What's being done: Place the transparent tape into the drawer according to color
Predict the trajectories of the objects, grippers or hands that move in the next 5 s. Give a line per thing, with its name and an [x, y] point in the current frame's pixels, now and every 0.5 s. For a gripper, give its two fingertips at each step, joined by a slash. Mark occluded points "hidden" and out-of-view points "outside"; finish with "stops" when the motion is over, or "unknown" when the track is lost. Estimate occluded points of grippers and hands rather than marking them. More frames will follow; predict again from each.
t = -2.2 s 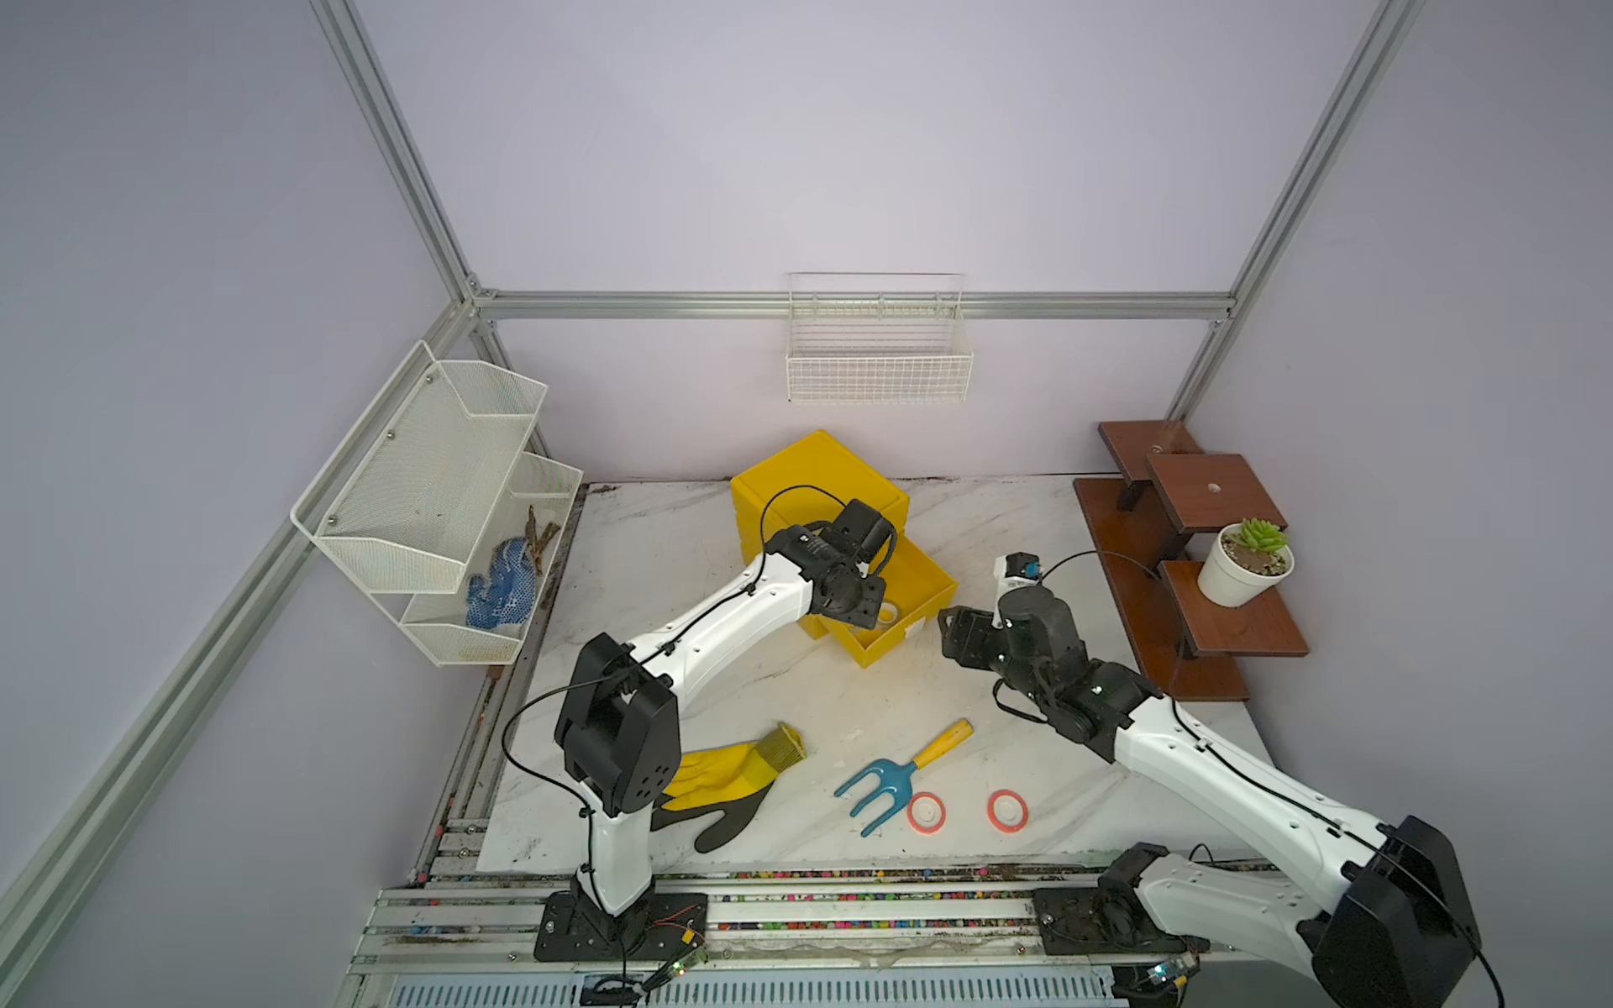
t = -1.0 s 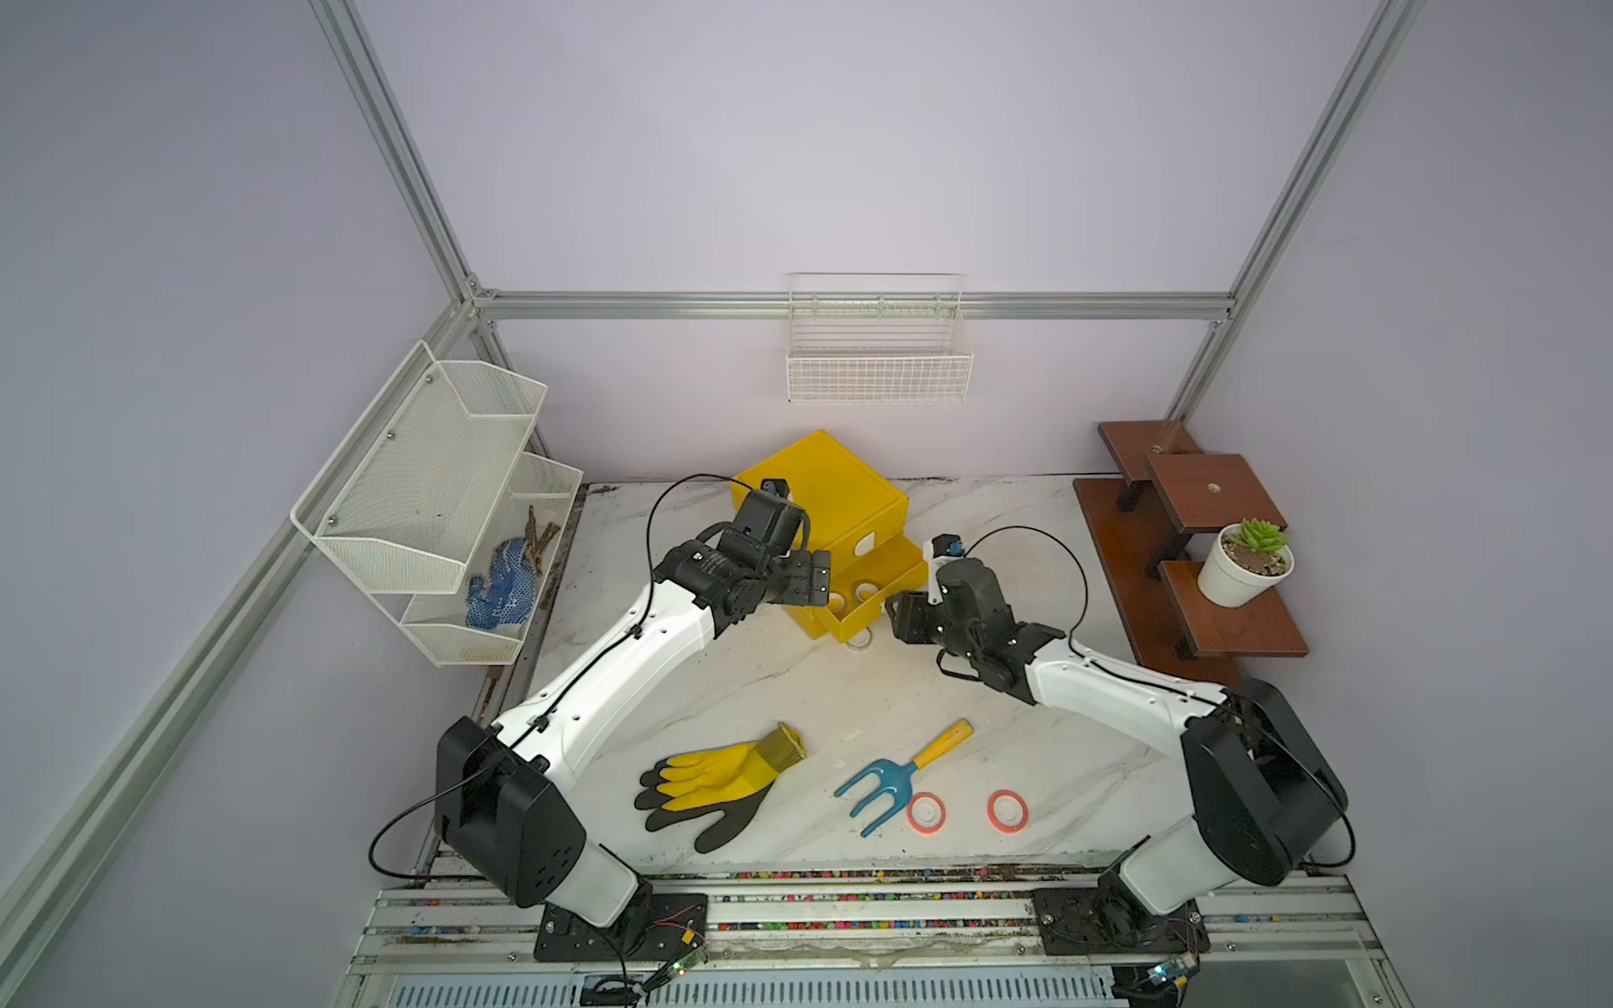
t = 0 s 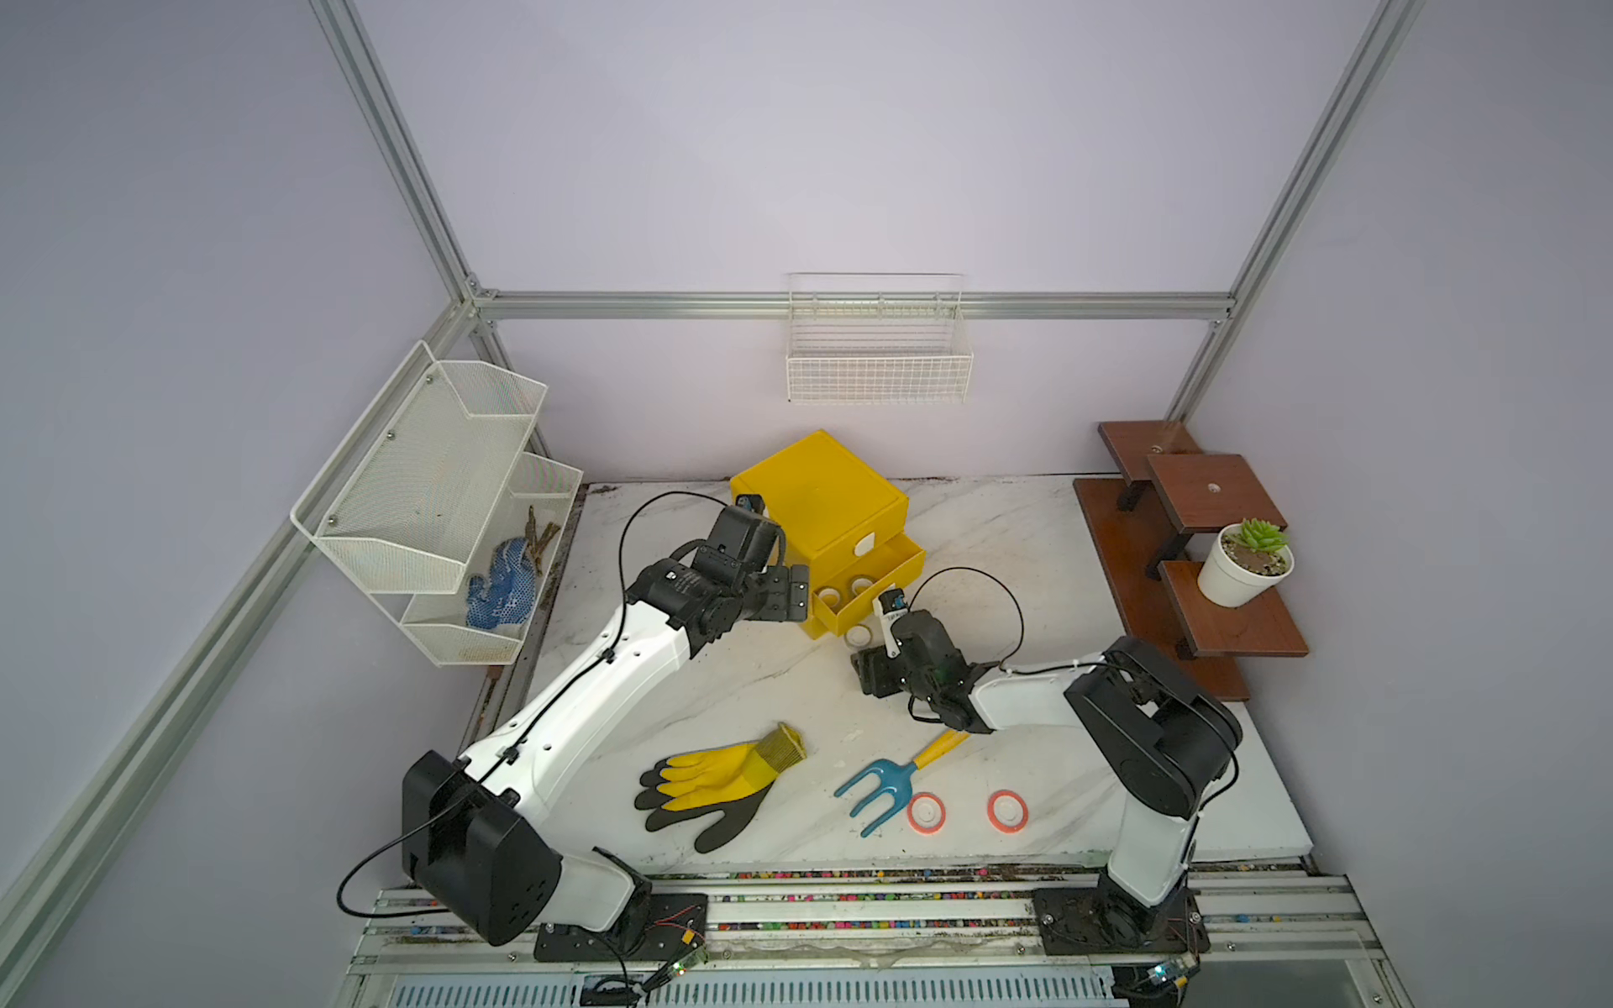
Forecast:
yellow middle drawer: [849, 572] [830, 553] [822, 547] [822, 547] [822, 547] [822, 547] [822, 547] [829, 553] [844, 565] [858, 576] [862, 580]
clear tape roll: [859, 635] hidden hidden hidden [905, 678] stops
robot's left gripper: [733, 586]/[800, 588] [732, 586]/[800, 588] [732, 595]/[798, 598] [742, 606]/[807, 608] [742, 605]/[806, 608] [736, 602]/[801, 604] [731, 578]/[797, 577] [734, 524]/[798, 521] [736, 520]/[800, 516] [741, 518]/[804, 513] [738, 542]/[803, 538]
robot's right gripper: [852, 659]/[887, 649] [842, 641]/[876, 632] [852, 637]/[877, 631] [898, 668]/[924, 667] [897, 651]/[932, 651] [862, 573]/[891, 579] [859, 566]/[886, 575] [861, 563]/[887, 575] [882, 582]/[909, 594] [912, 613]/[946, 623] [895, 682]/[930, 681]

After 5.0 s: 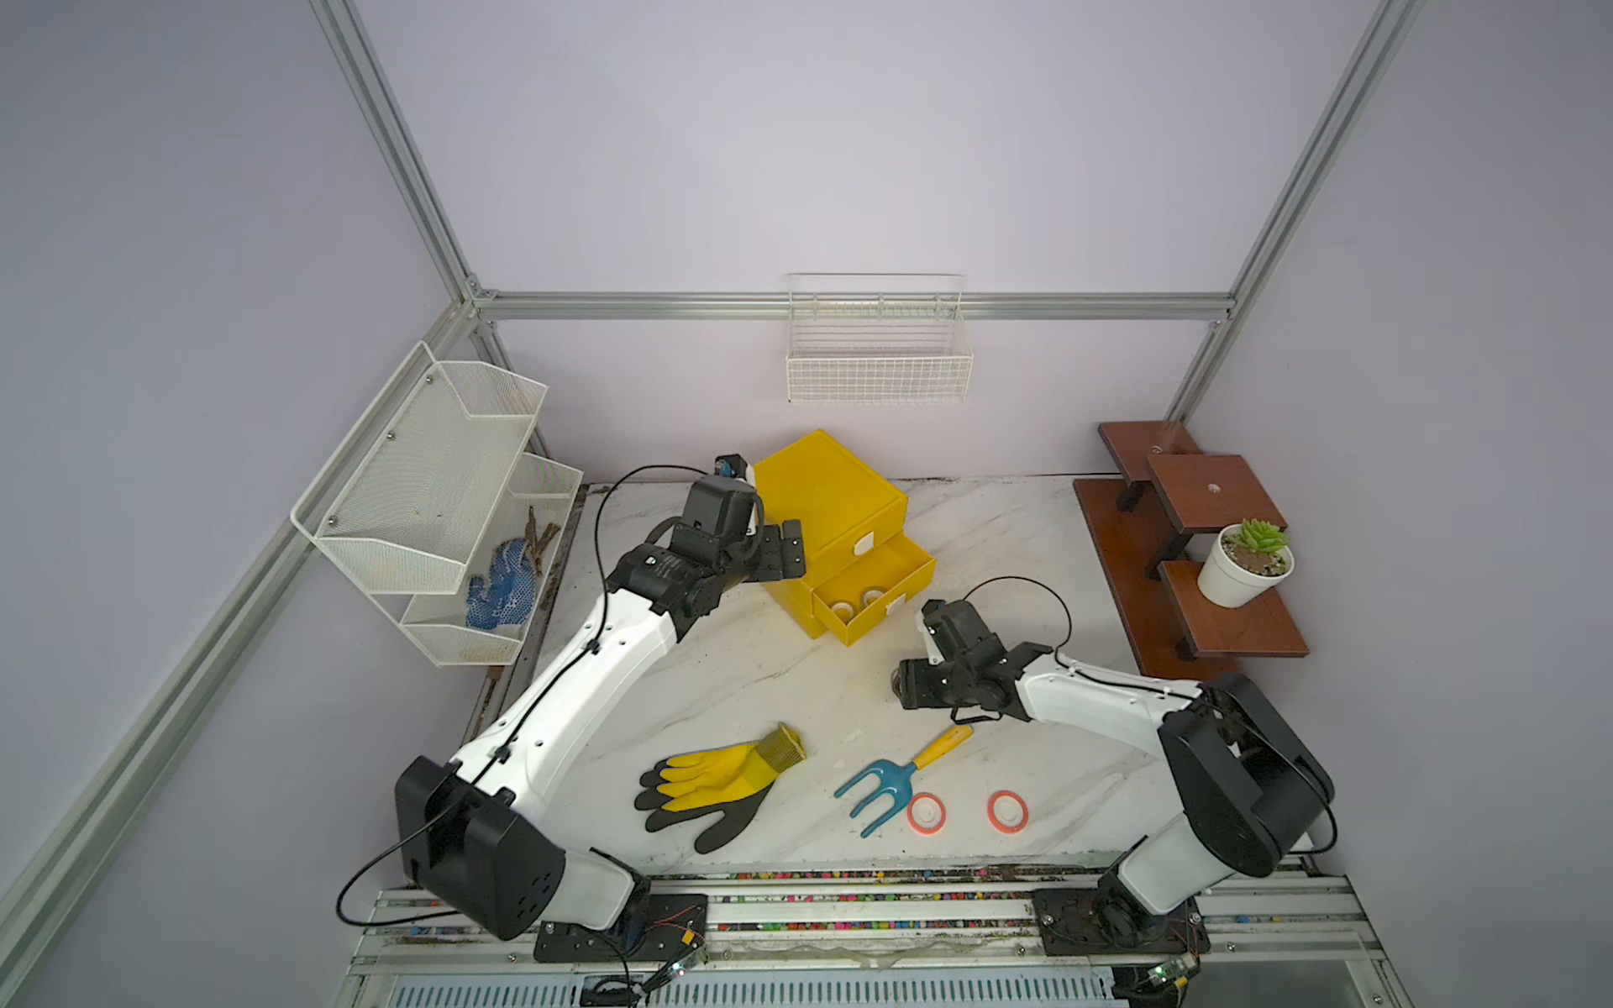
robot's left gripper: [736, 544]/[801, 540] [721, 568]/[788, 566] [719, 570]/[786, 568] stops
robot's right gripper: [895, 685]/[929, 684] [893, 687]/[930, 682] [889, 687]/[923, 680] [894, 688]/[920, 683] [882, 665]/[914, 659] [888, 706]/[922, 693] [887, 716]/[920, 701] [904, 708]/[918, 702] [910, 681]/[916, 678] [865, 567]/[871, 566] [873, 553]/[878, 553]

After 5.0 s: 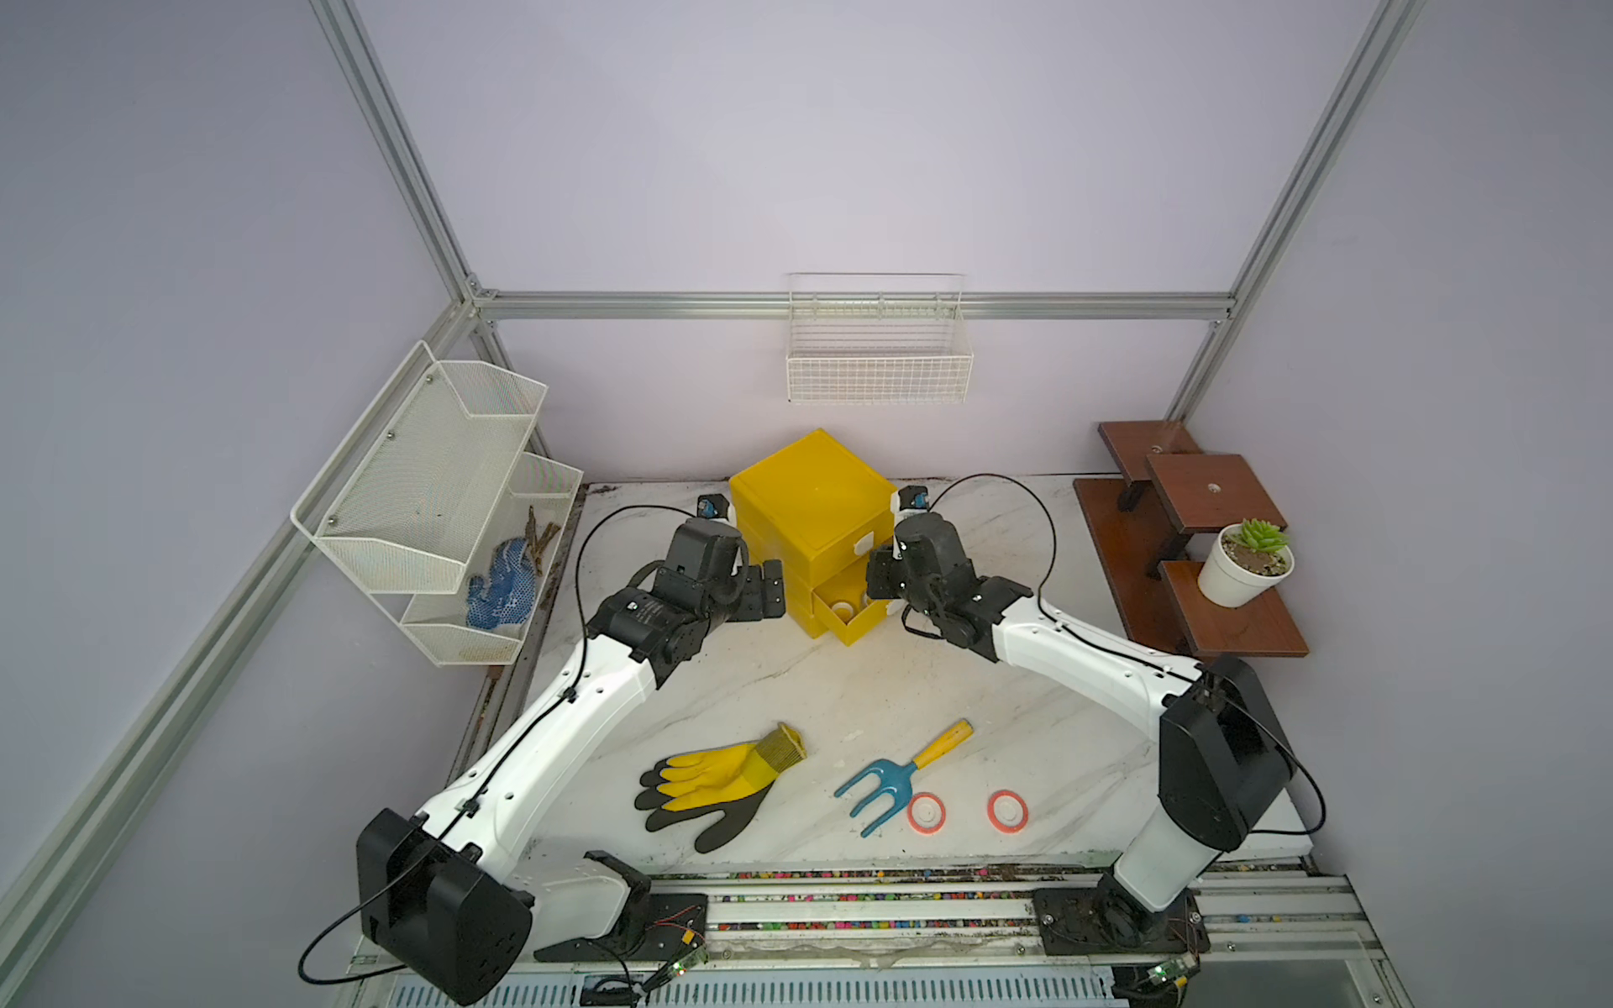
yellow middle drawer: [862, 580] [862, 580] [862, 580] [855, 575] [829, 554] stops
yellow bottom drawer: [822, 575] [822, 575] [822, 575] [822, 575] [822, 575] [822, 575] [822, 575] [822, 575] [822, 575] [842, 594] [862, 612]
clear tape roll: [872, 597] [872, 597] [872, 597] [867, 593] [847, 575] hidden hidden hidden hidden hidden hidden
robot's left gripper: [711, 580]/[779, 577] [711, 580]/[779, 577] [707, 542]/[775, 536] [731, 514]/[794, 511] stops
robot's right gripper: [873, 553]/[878, 553] [864, 555]/[882, 556] [892, 563]/[914, 566] [897, 608]/[913, 610] [853, 584]/[867, 586] [851, 587]/[871, 592] [858, 596]/[876, 609] [857, 586]/[873, 601] [859, 592]/[871, 603] [881, 614]/[895, 625] [900, 621]/[922, 635]

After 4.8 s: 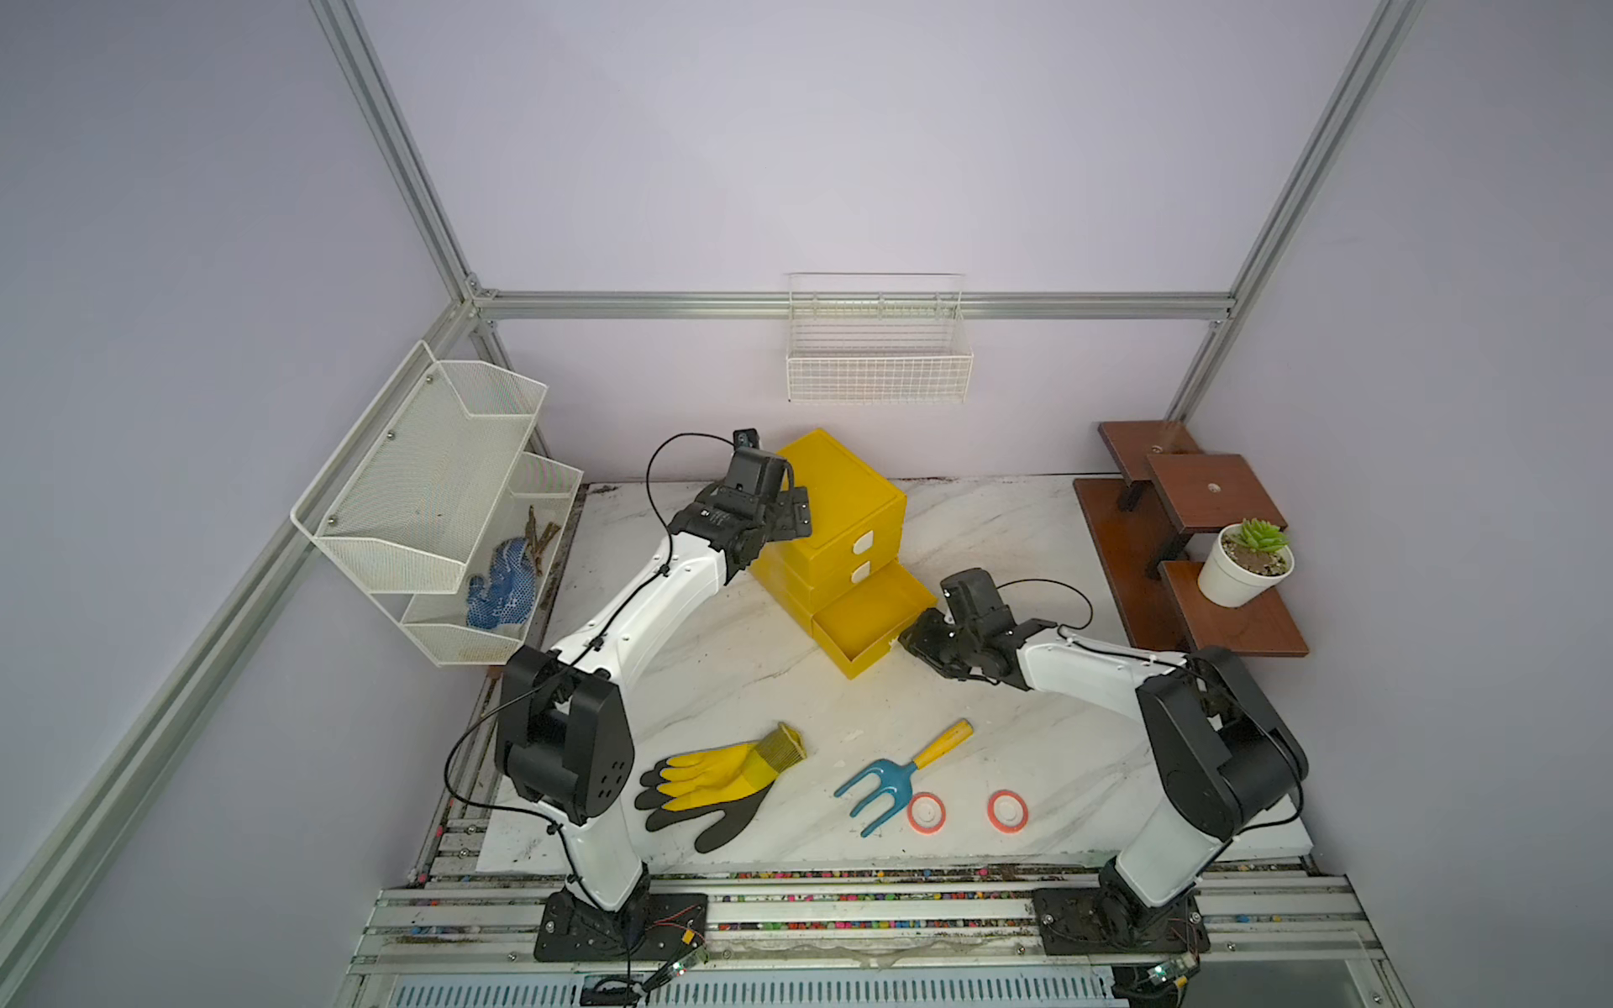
red tape roll: [925, 811] [925, 811] [925, 811] [925, 811] [925, 811] hidden hidden hidden hidden [854, 633] [852, 638]
robot's left gripper: [734, 514]/[796, 508] [734, 523]/[797, 518] [700, 540]/[769, 535] [701, 558]/[769, 553] stops
robot's right gripper: [900, 637]/[918, 650] [913, 615]/[938, 624] [922, 792]/[956, 788] [921, 818]/[960, 807] [904, 819]/[946, 802] [912, 820]/[944, 805] [889, 764]/[921, 752] [853, 615]/[883, 613] [848, 610]/[879, 608] [850, 607]/[886, 604] [917, 645]/[955, 645]

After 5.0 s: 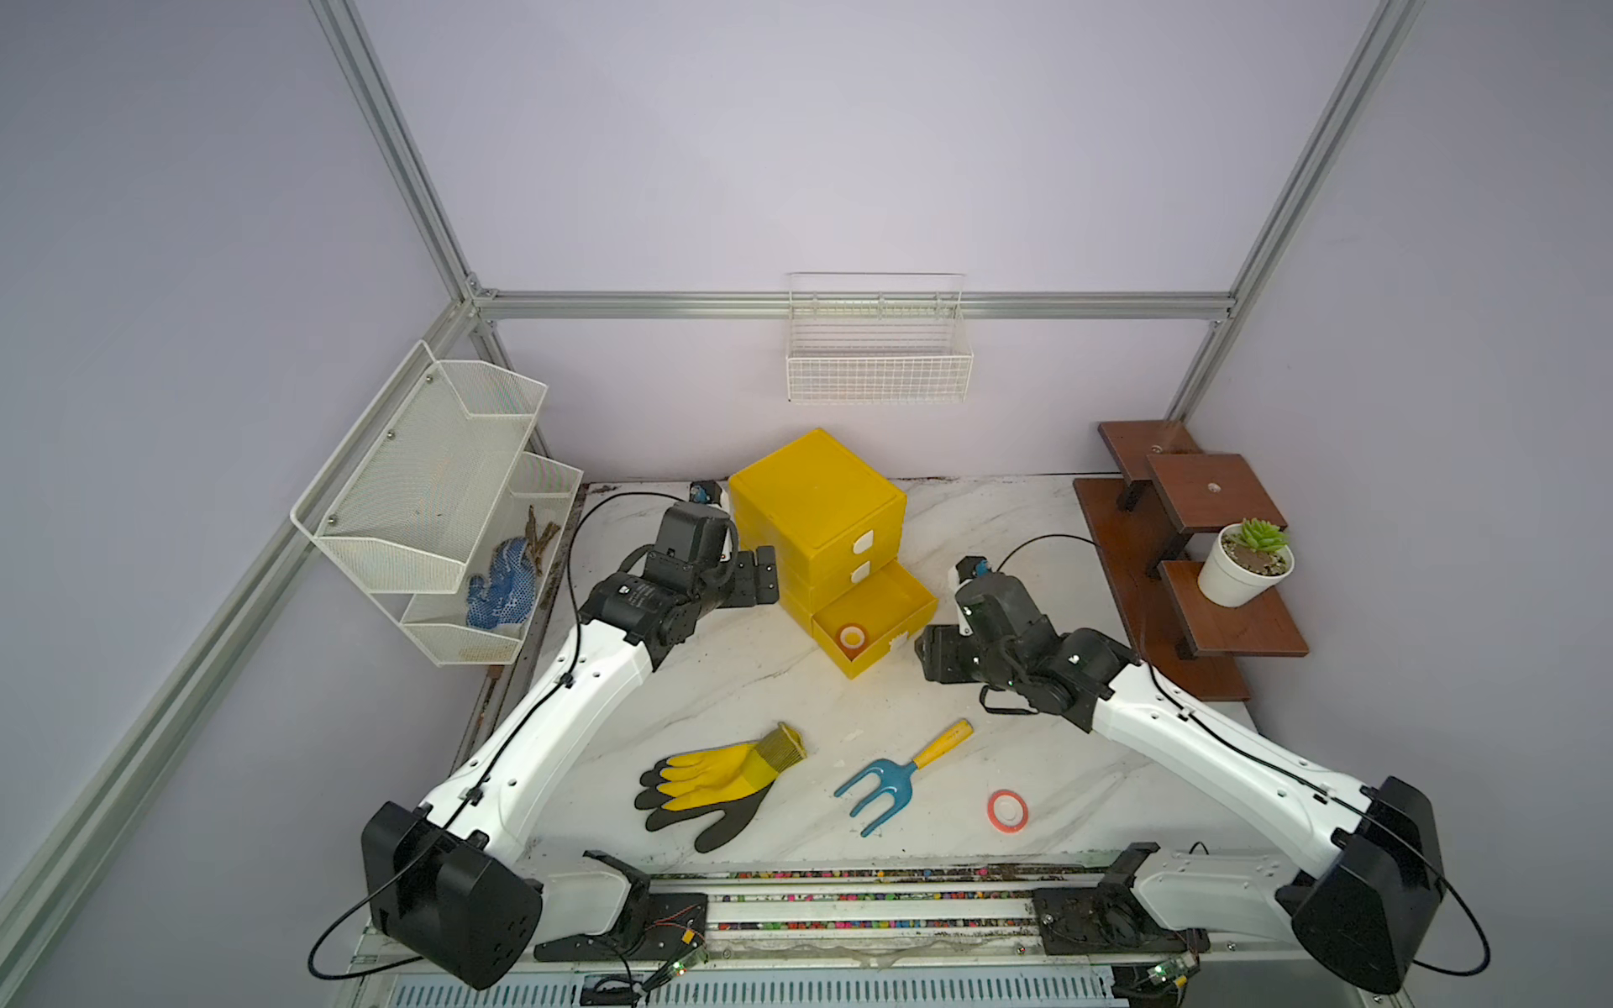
robot's right gripper: [917, 645]/[955, 645] [972, 734]/[1013, 740] [990, 787]/[1034, 796] [990, 803]/[1034, 812] [987, 811]/[1035, 821] [976, 798]/[1014, 805] [919, 699]/[951, 702] [867, 604]/[898, 604] [874, 595]/[906, 597] stops

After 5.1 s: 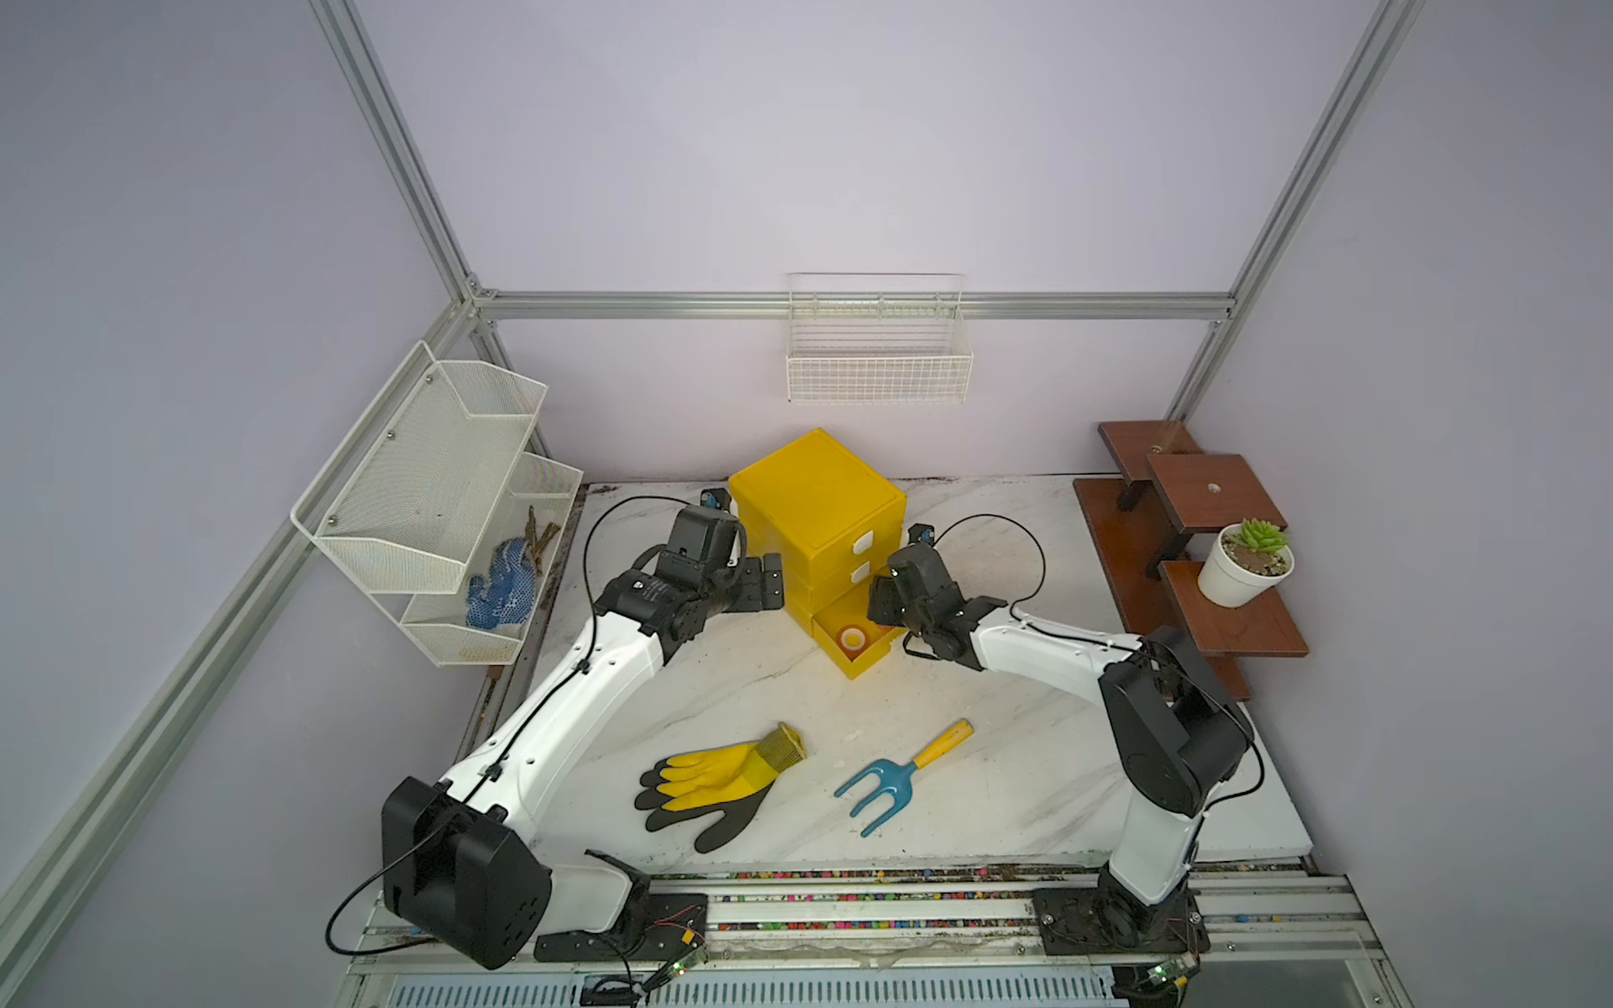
yellow bottom drawer: [862, 612] [862, 612] [855, 606] [837, 589] [822, 575] stops
red tape roll: hidden [890, 617] [882, 611] [864, 597] hidden hidden hidden hidden hidden hidden hidden
robot's left gripper: [714, 577]/[779, 574] [711, 572]/[777, 568] [736, 532]/[798, 523] [738, 529]/[800, 520] [739, 529]/[800, 519] [735, 529]/[797, 520] [694, 529]/[763, 521] [656, 545]/[726, 544] [593, 590]/[658, 580] [605, 628]/[667, 620] [614, 625]/[676, 620]
robot's right gripper: [871, 587]/[907, 592] [903, 594]/[926, 598] [911, 642]/[928, 646] [866, 609]/[880, 613] [845, 595]/[858, 599] [863, 588]/[886, 596] [907, 573]/[940, 581] [925, 571]/[974, 585] [943, 567]/[995, 585] [956, 571]/[1009, 591] [962, 569]/[1018, 589]

